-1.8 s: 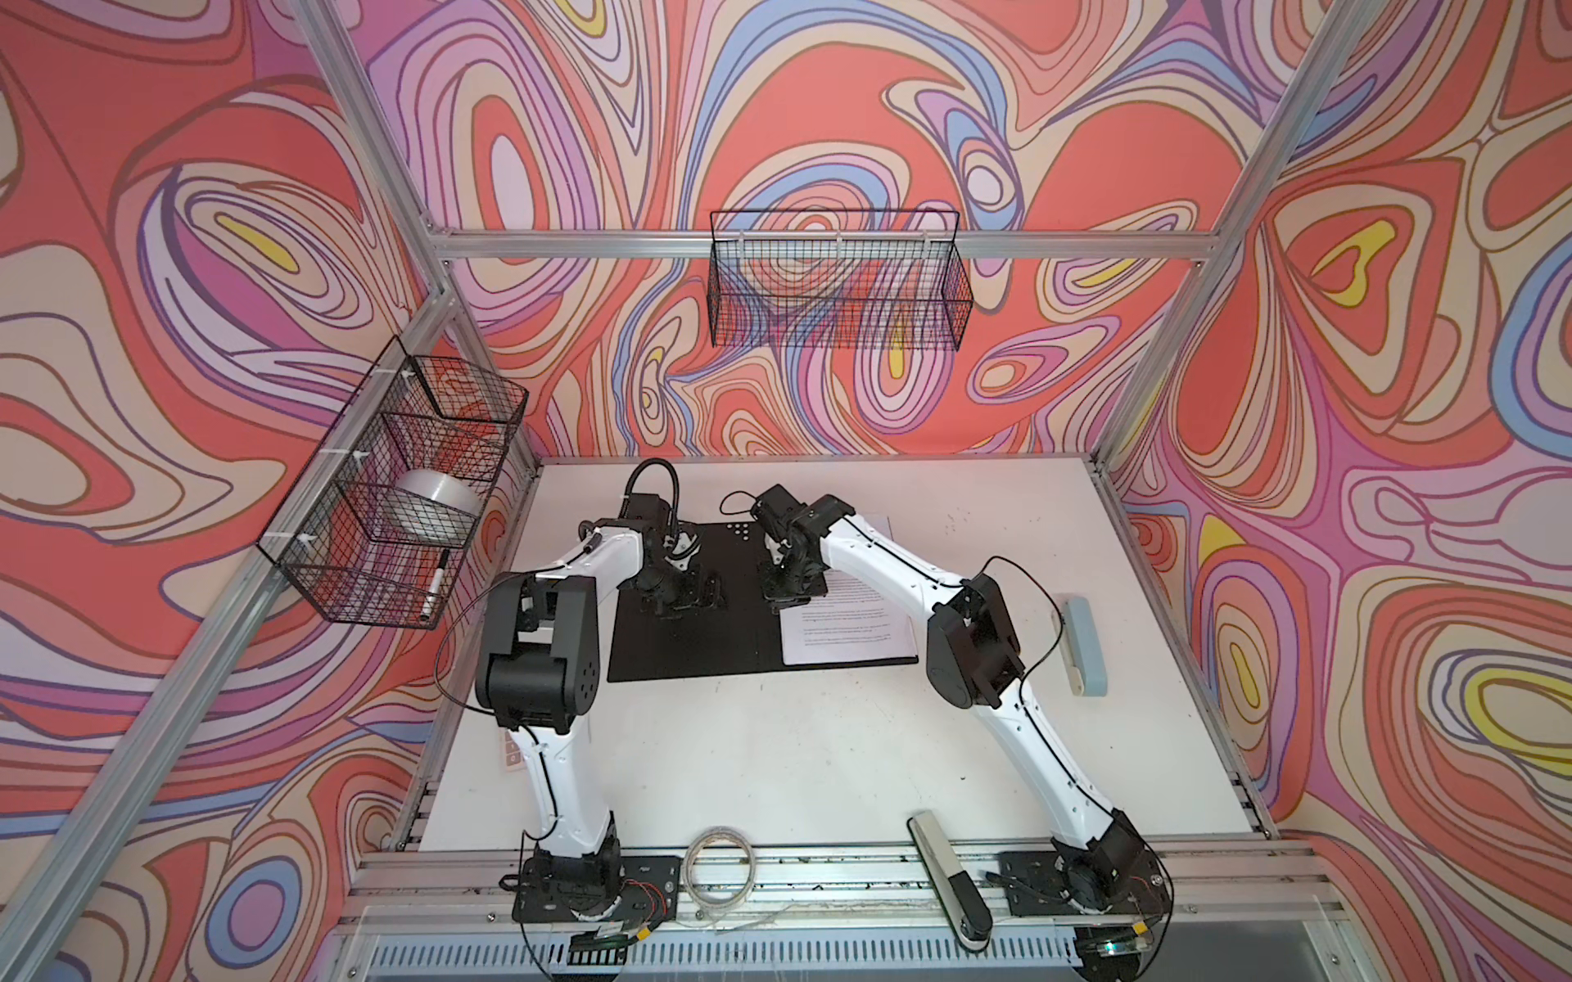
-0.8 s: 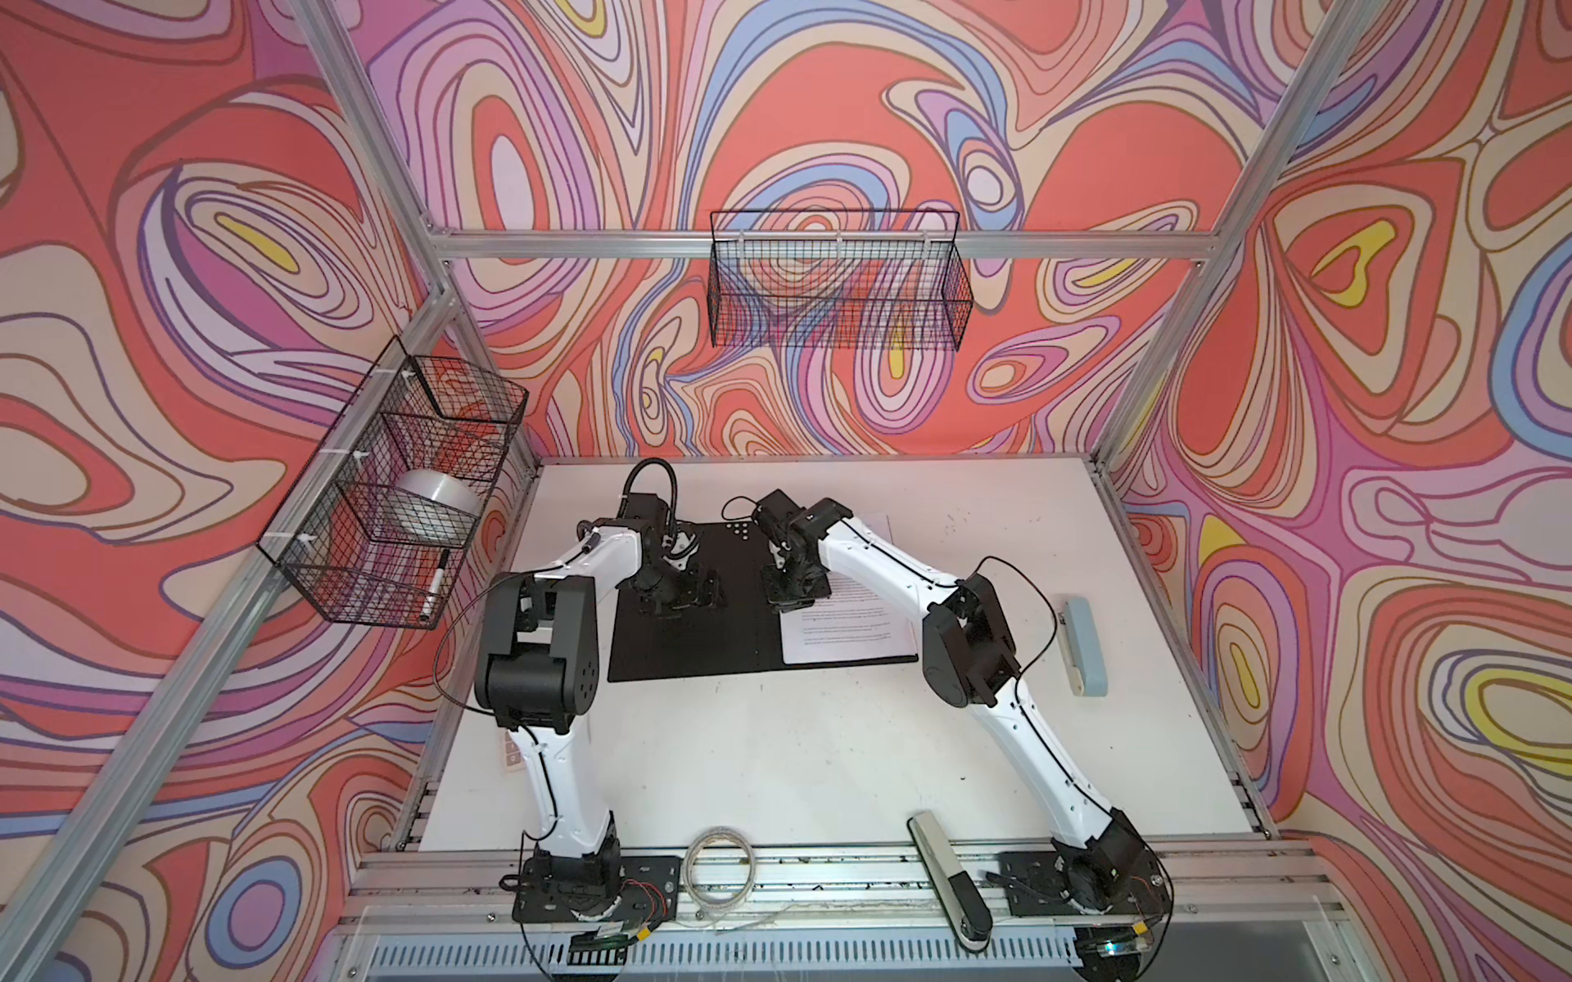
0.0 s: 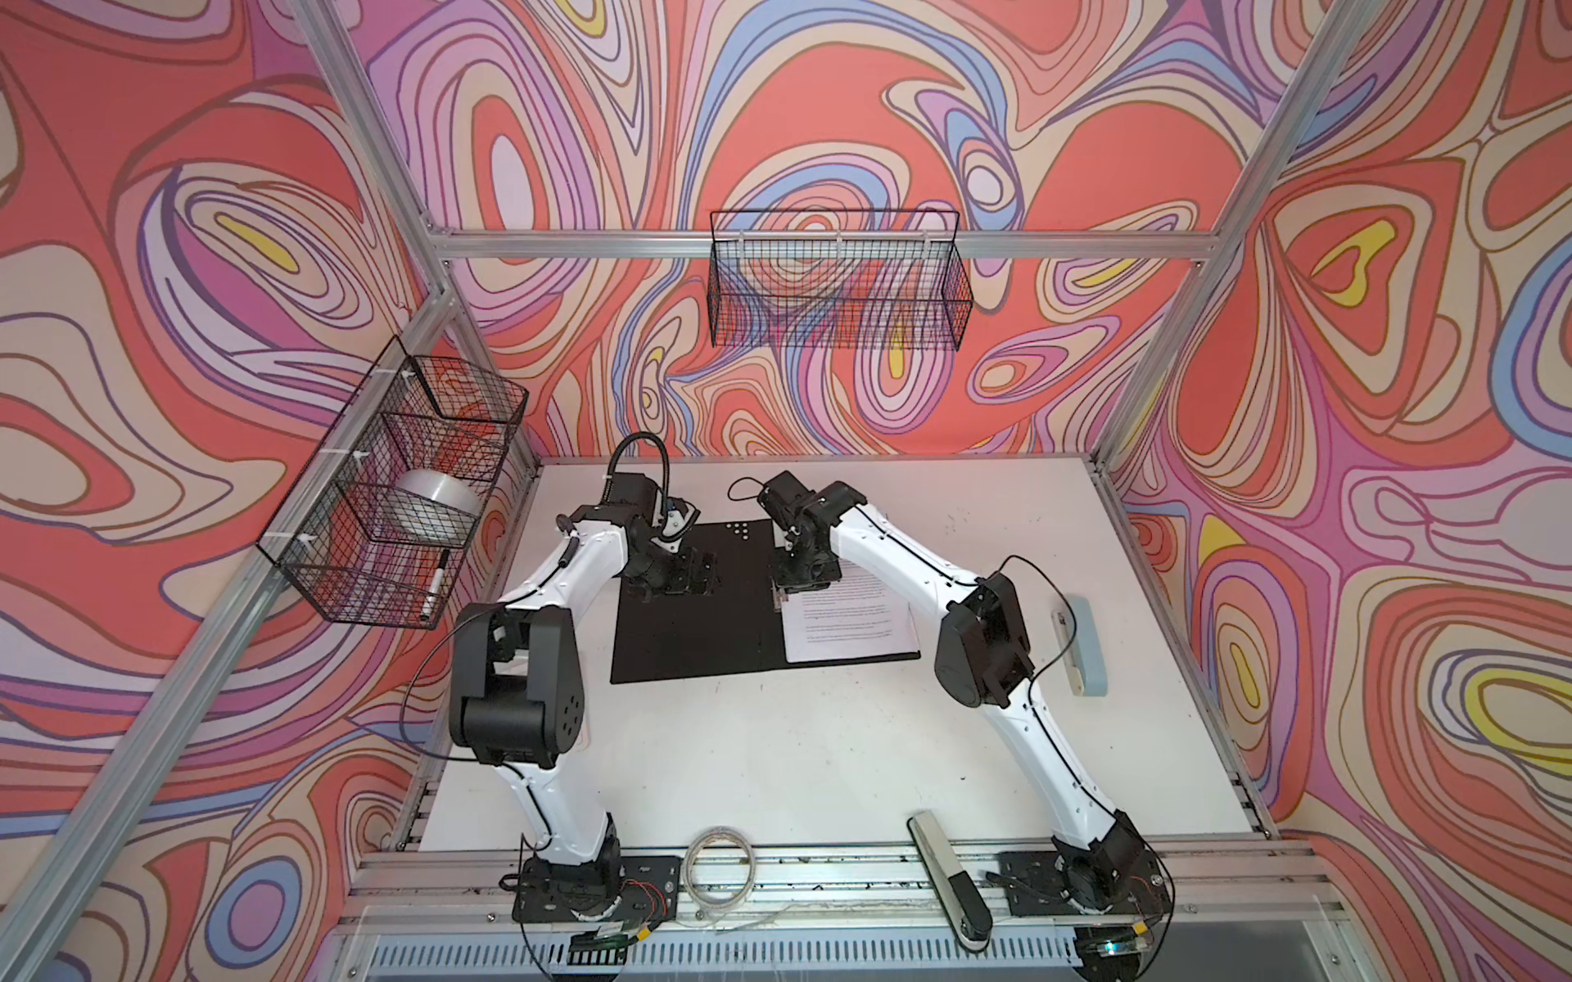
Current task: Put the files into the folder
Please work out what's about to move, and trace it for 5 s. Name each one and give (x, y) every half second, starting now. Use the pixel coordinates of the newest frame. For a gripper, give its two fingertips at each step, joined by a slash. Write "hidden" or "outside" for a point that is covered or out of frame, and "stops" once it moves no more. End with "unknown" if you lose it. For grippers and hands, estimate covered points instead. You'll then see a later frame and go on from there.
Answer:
grey folder with black lining: (764, 597) (764, 597) (764, 597) (764, 597) (764, 597) (764, 597) (772, 596) (784, 594) (805, 602) (821, 609) (825, 610)
printed white paper sheets: (845, 587) (845, 587) (845, 587) (845, 587) (845, 587) (845, 587) (852, 587) (863, 587) (883, 596) (900, 604) (905, 606)
left gripper: (693, 597)/(717, 587) (662, 601)/(687, 591) (651, 599)/(675, 591) (651, 592)/(675, 583) (651, 591)/(675, 581) (649, 592)/(674, 580) (654, 590)/(679, 578) (662, 587)/(689, 575) (674, 592)/(705, 578) (683, 598)/(718, 583) (684, 605)/(721, 589)
right gripper: (781, 597)/(796, 594) (859, 575)/(882, 583) (891, 590)/(920, 601) (910, 592)/(944, 609) (919, 586)/(955, 607) (924, 586)/(960, 606) (926, 585)/(962, 604) (926, 582)/(961, 600) (935, 592)/(970, 608) (944, 602)/(979, 617) (948, 604)/(982, 622)

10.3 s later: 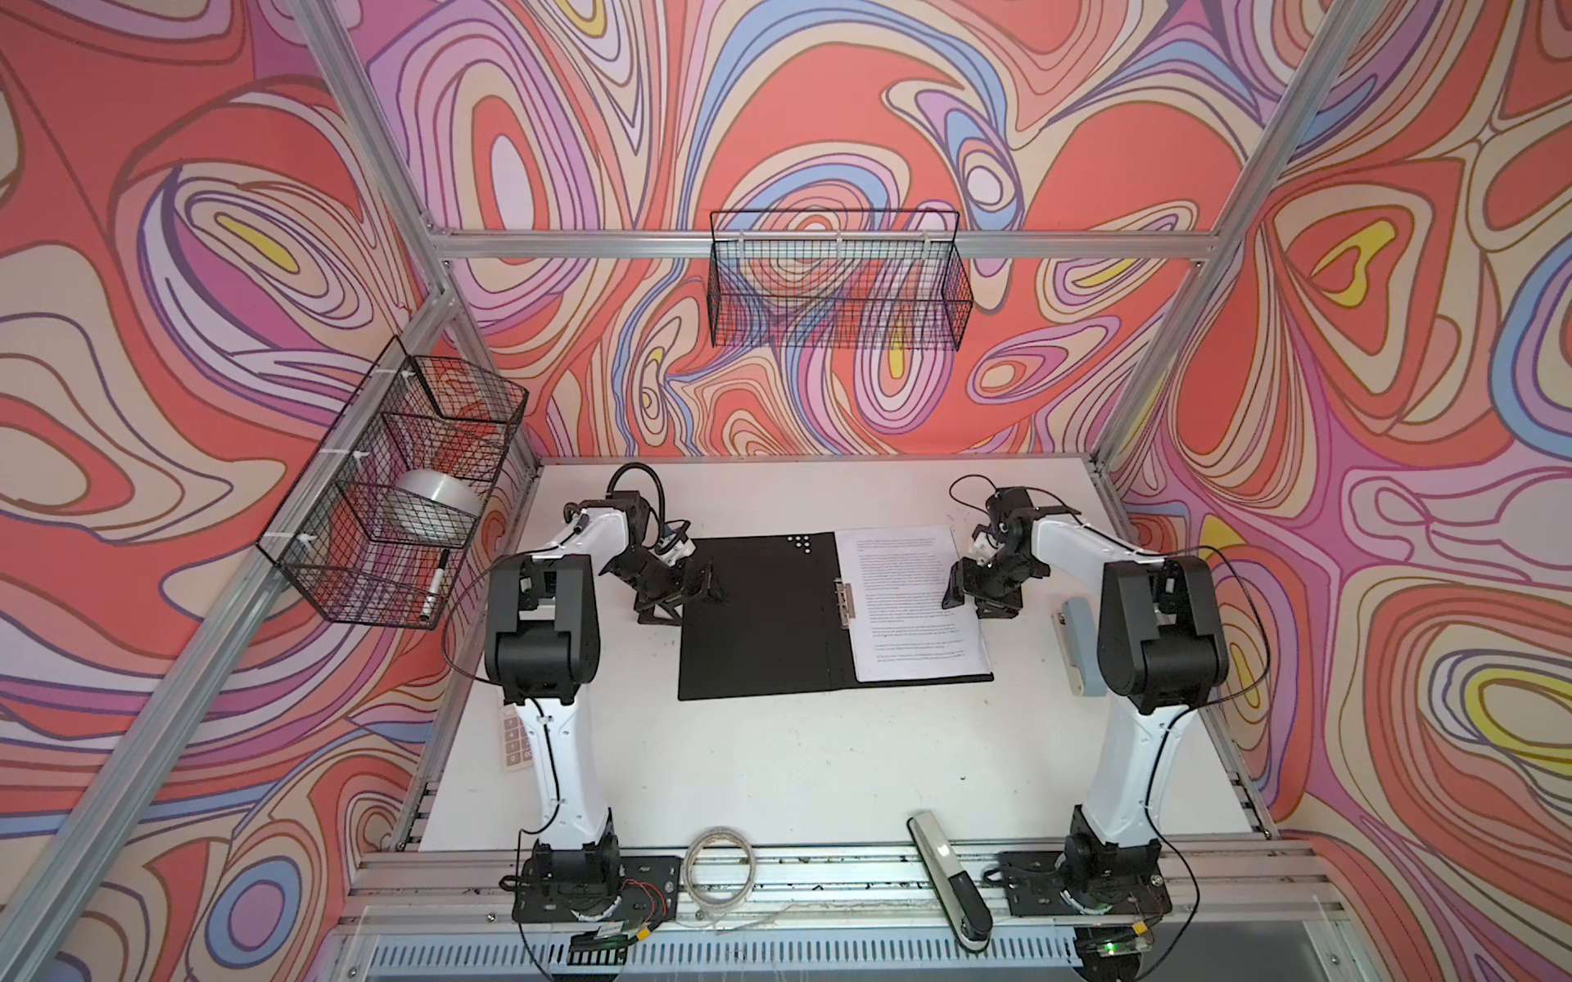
grey folder with black lining: (833, 611) (833, 611) (834, 611) (838, 609) (825, 607) (817, 606) (816, 605) (816, 604) (815, 603) (811, 598) (792, 592)
printed white paper sheets: (911, 604) (911, 604) (913, 603) (916, 601) (904, 603) (896, 604) (895, 604) (894, 604) (893, 604) (886, 604) (864, 602)
left gripper: (683, 621)/(725, 599) (680, 624)/(715, 595) (682, 623)/(710, 592) (685, 621)/(710, 592) (691, 621)/(718, 595) (691, 622)/(718, 597) (681, 623)/(708, 597) (673, 622)/(700, 596) (671, 615)/(697, 594) (671, 606)/(691, 592) (659, 588)/(679, 576)

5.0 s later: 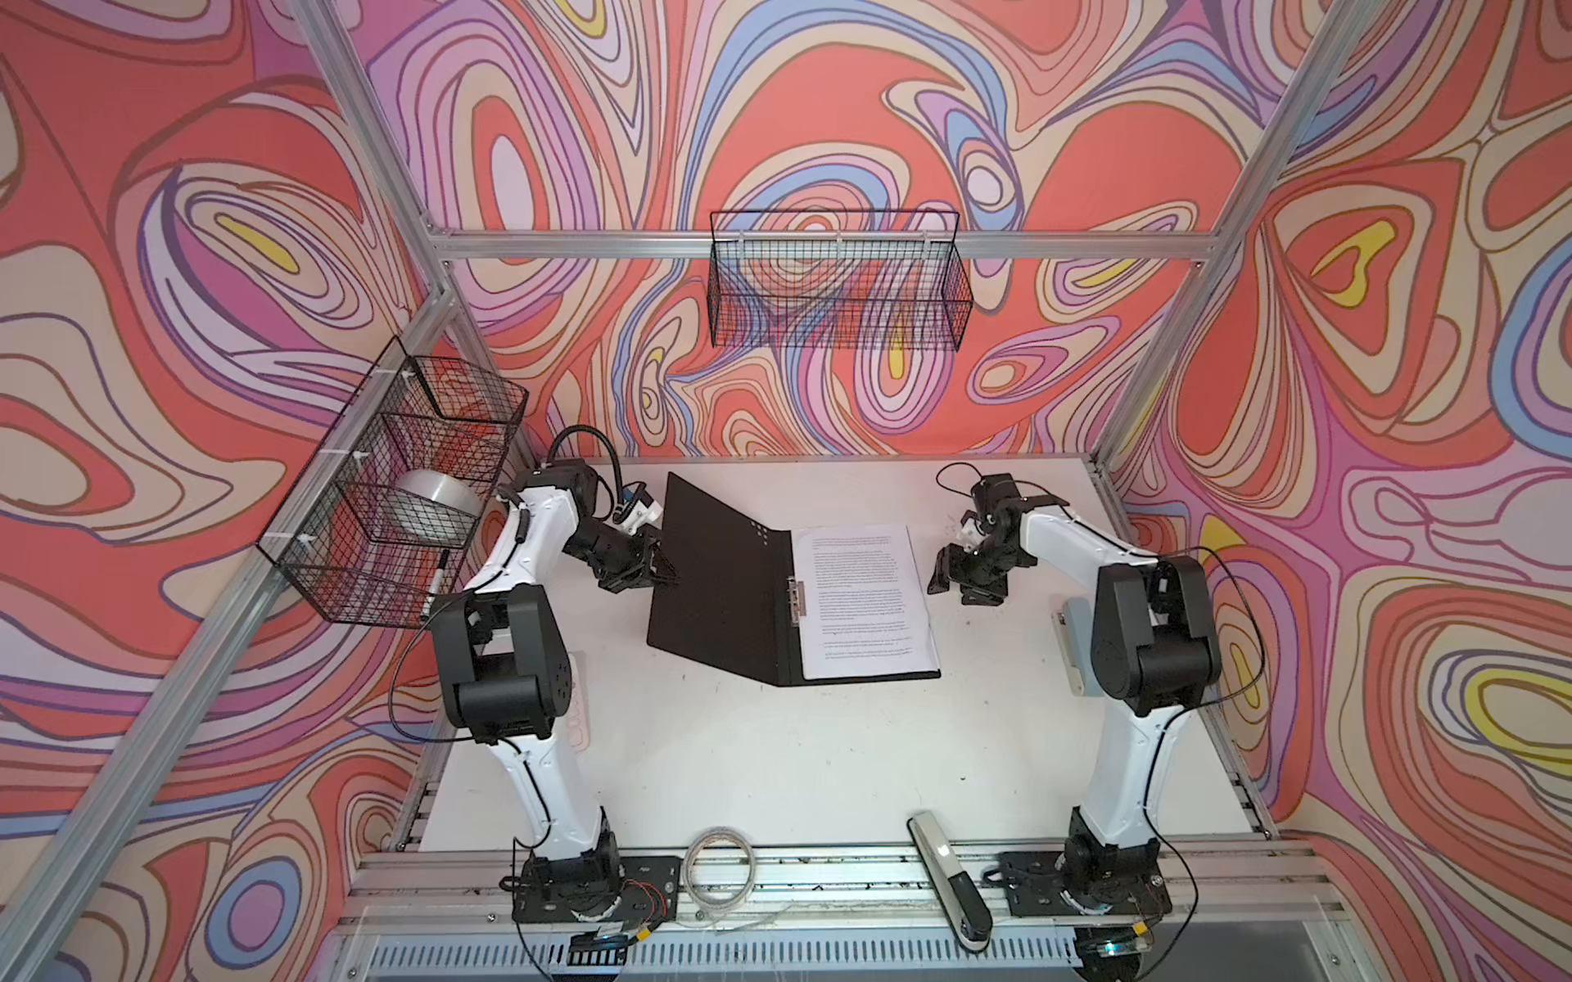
grey folder with black lining: (791, 592) (771, 582) (774, 592) (791, 593) (818, 597) (825, 594) (825, 592) (826, 590) (827, 591) stops
left gripper: (658, 587)/(678, 574) (646, 565)/(663, 552) (653, 565)/(673, 552) (684, 558)/(710, 543) (732, 552)/(759, 535) (771, 552)/(798, 538) (779, 555)/(808, 540) (783, 563)/(815, 551) (766, 575)/(799, 565) (752, 587)/(788, 575) (737, 595)/(775, 588)
right gripper: (928, 592)/(963, 604) (919, 570)/(953, 587) (911, 572)/(943, 589) (898, 564)/(927, 583) (879, 552)/(897, 577) (850, 535)/(855, 565) (845, 518)/(845, 550) (845, 527)/(854, 556) (850, 547)/(878, 570) (865, 573)/(904, 594) (886, 596)/(921, 614)

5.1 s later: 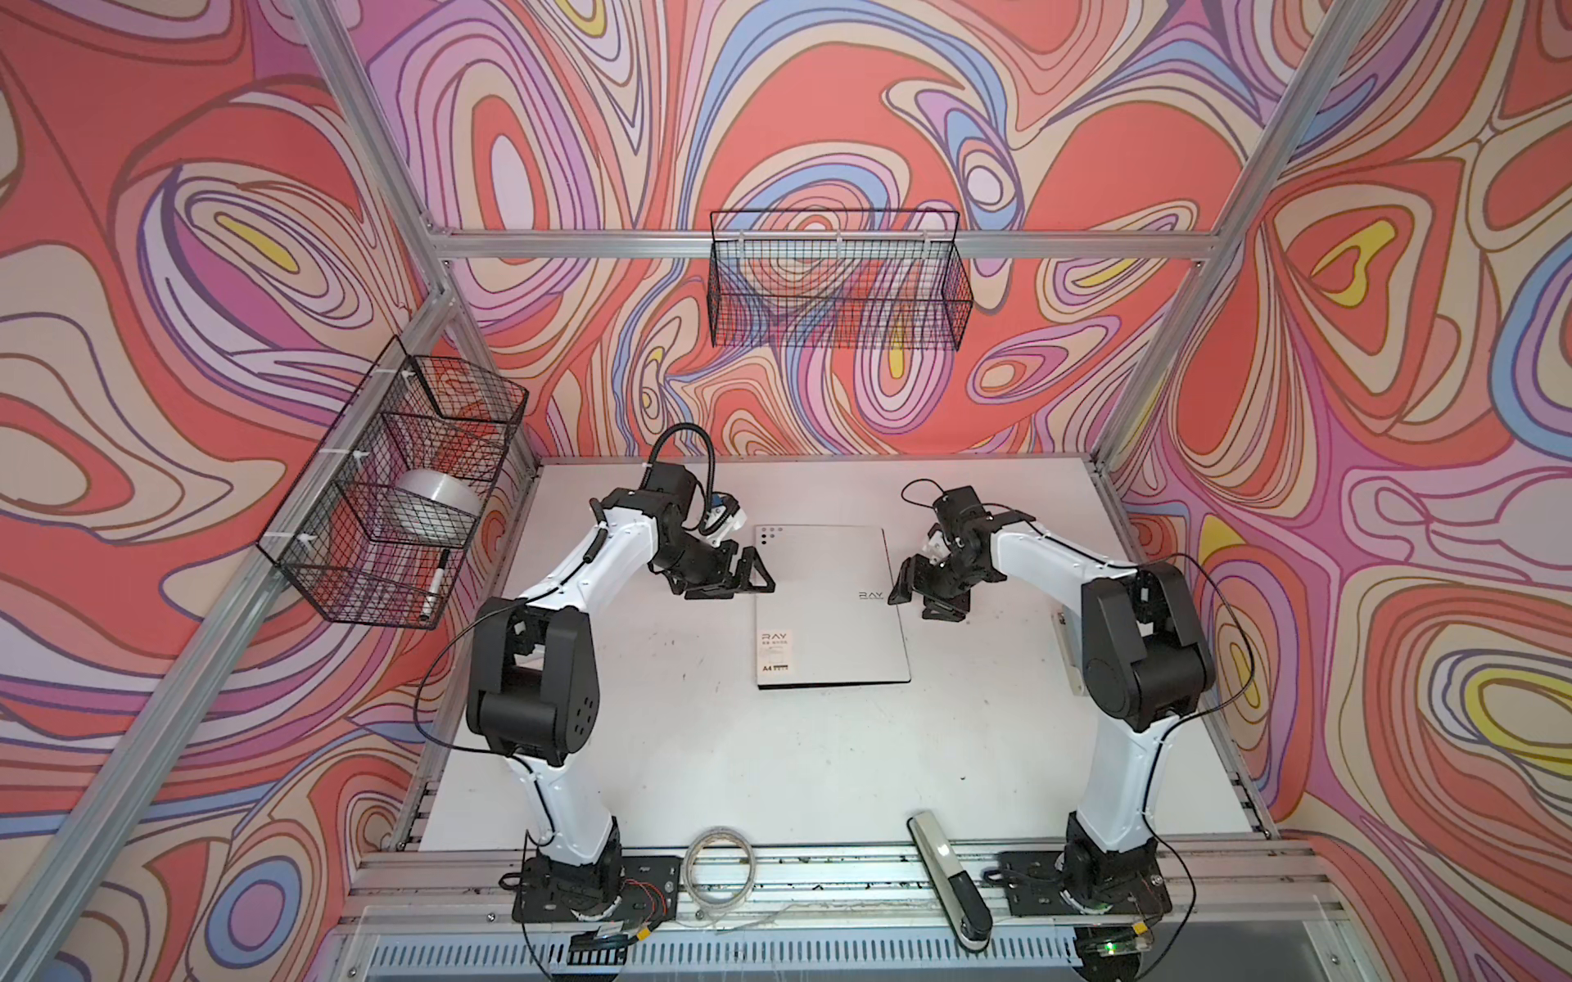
left gripper: (734, 597)/(774, 589) (734, 614)/(774, 604) (757, 614)/(798, 604) (744, 607)/(785, 602) (703, 608)/(723, 593) (669, 630)/(675, 599) stops
right gripper: (889, 599)/(924, 616) (889, 606)/(924, 624) (892, 609)/(926, 626) (900, 589)/(935, 604) (933, 576)/(958, 589) (971, 584)/(991, 599) (989, 607)/(1008, 624) (992, 612)/(1012, 632) (990, 605)/(1009, 625) stops

